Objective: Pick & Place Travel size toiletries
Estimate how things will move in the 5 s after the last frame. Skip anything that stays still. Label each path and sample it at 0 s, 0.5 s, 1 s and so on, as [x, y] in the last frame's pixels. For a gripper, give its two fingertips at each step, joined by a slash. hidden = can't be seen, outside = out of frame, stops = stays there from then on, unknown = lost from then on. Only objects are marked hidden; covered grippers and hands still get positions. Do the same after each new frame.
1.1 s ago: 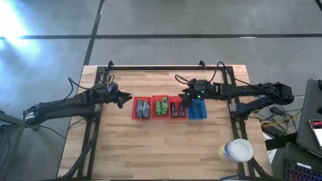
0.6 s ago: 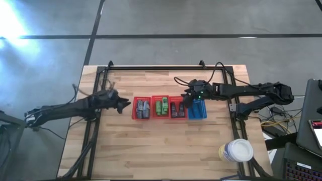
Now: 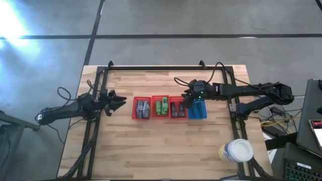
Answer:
robot's left gripper: [126, 98]/[125, 101] [127, 102]/[126, 106] [127, 104]/[126, 109] stops
robot's right gripper: [181, 95]/[184, 92] [182, 94]/[184, 93] [182, 94]/[183, 93] [182, 94]/[183, 93] [182, 94]/[183, 93] [188, 93]/[189, 89] [203, 95]/[204, 90] [207, 103]/[206, 97] [206, 107]/[206, 101] [205, 107]/[205, 103] [205, 107]/[205, 104]

